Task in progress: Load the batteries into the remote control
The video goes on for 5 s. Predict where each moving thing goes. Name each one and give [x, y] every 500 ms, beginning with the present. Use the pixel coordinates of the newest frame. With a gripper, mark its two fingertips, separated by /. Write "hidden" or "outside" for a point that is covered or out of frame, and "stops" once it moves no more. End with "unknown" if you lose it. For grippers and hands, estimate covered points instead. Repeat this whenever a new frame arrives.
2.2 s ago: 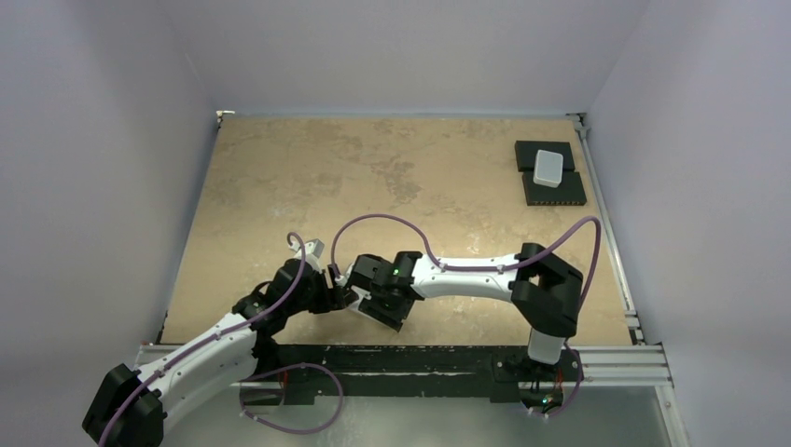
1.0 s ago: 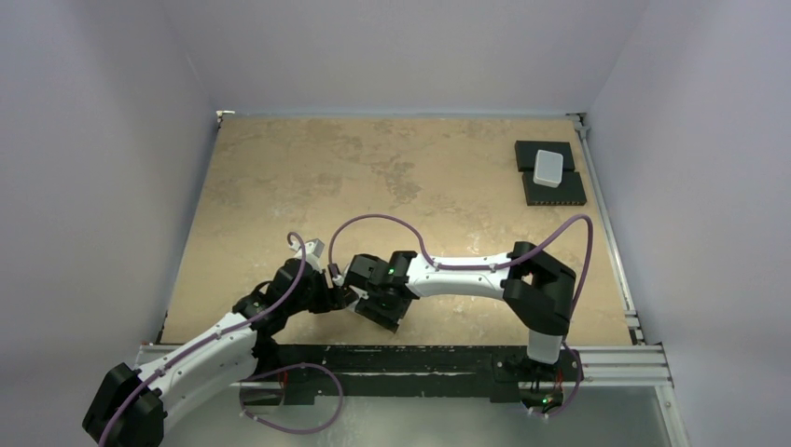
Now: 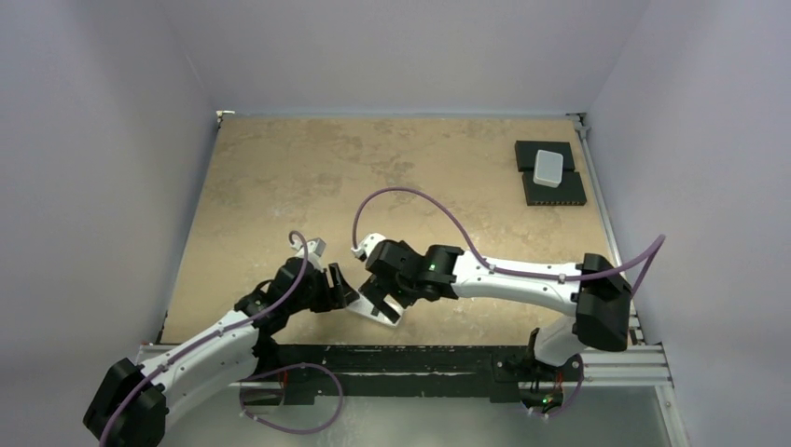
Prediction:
robot's left gripper: [339, 298]/[357, 295] [348, 300]/[361, 298] [353, 303]/[362, 302] [355, 307]/[362, 305] [352, 311]/[359, 309] [349, 312]/[356, 310] [352, 312]/[355, 310] [353, 311]/[357, 310] [354, 311]/[357, 310] [347, 309]/[355, 306] [343, 284]/[355, 281]
robot's right gripper: [388, 307]/[413, 278] [393, 309]/[424, 289] [394, 308]/[421, 296] [400, 310]/[419, 305] [405, 313]/[421, 310] [405, 313]/[418, 311] [404, 312]/[415, 311] [405, 312]/[410, 312] [406, 311]/[410, 311] [404, 304]/[419, 301] [393, 305]/[418, 289]

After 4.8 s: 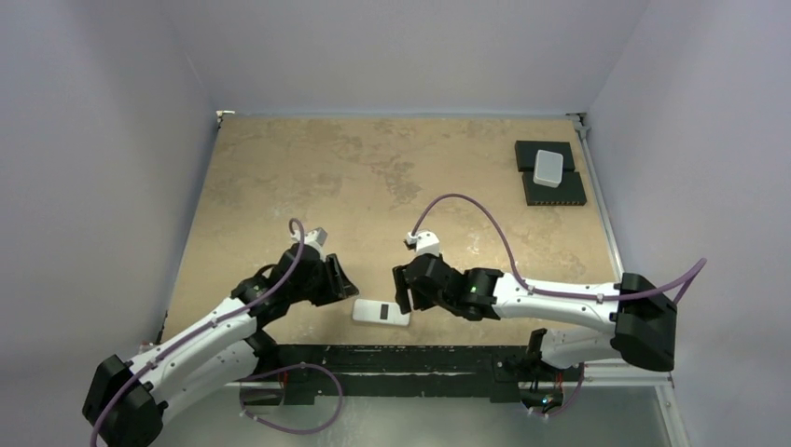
red and white remote control: [381, 312] [381, 312] [381, 312] [381, 312] [379, 312] [378, 308] [383, 307] [381, 320] [381, 329] [376, 326] [369, 316]
robot's left gripper: [345, 293]/[356, 290] [333, 278]/[346, 275] [318, 270]/[332, 266] [312, 274]/[327, 270] [310, 275]/[325, 271] [315, 277]/[331, 272] [334, 268]/[355, 267] [361, 268]/[373, 276] [371, 271]/[371, 289] [369, 277]/[360, 301] [365, 284]/[354, 310]
robot's right gripper: [397, 298]/[421, 289] [385, 319]/[404, 289] [388, 327]/[398, 292] [389, 331]/[397, 299] [389, 328]/[395, 306] [385, 323]/[394, 301] [393, 325]/[402, 307] [390, 342]/[388, 327] [395, 348]/[382, 335] [386, 341]/[374, 336] [385, 334]/[368, 327]

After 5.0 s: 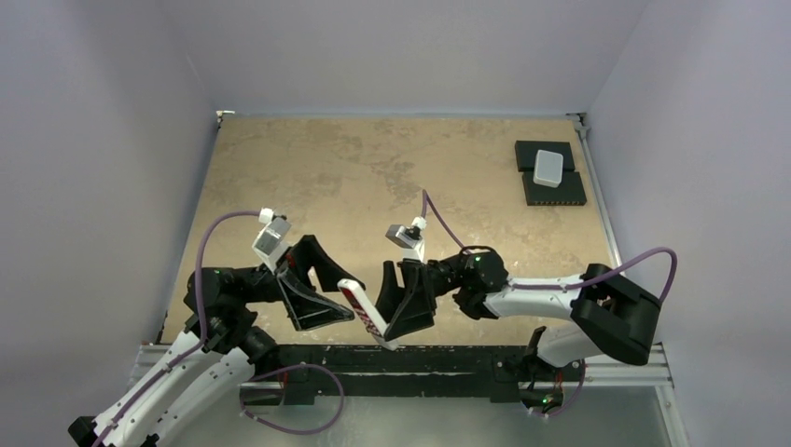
red and white remote control: [368, 315] [366, 317] [368, 319] [373, 319] [379, 308] [388, 297] [399, 293] [405, 291] [407, 283] [403, 286] [400, 288]
robot's left gripper: [365, 285]/[354, 310] [362, 292]/[355, 306] [362, 293]/[355, 305] [359, 290]/[357, 296] [365, 278]/[363, 282] [378, 265]/[378, 267] [389, 268]/[391, 268] [396, 267]/[399, 267] [397, 259]/[402, 258] [373, 264]/[393, 263] [351, 244]/[385, 242]
robot's right gripper: [385, 334]/[368, 327] [383, 335]/[365, 327] [386, 335]/[368, 328] [393, 336]/[373, 327] [411, 334]/[389, 316] [401, 295]/[407, 271] [415, 282]/[435, 265] [421, 284]/[444, 269] [424, 280]/[451, 268] [430, 272]/[461, 265] [443, 254]/[476, 252]

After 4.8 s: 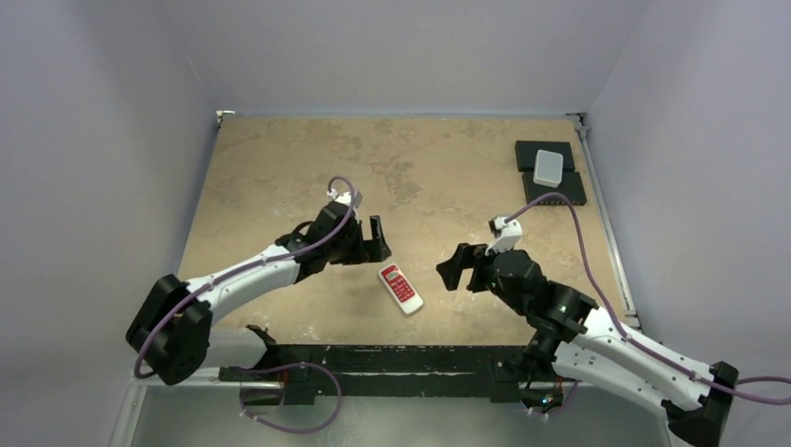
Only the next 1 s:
robot's left gripper: [357, 254]/[389, 252] [337, 229]/[373, 228] [305, 218]/[343, 218]
robot's right gripper: [438, 265]/[471, 261] [448, 242]/[484, 242] [461, 233]/[498, 232]

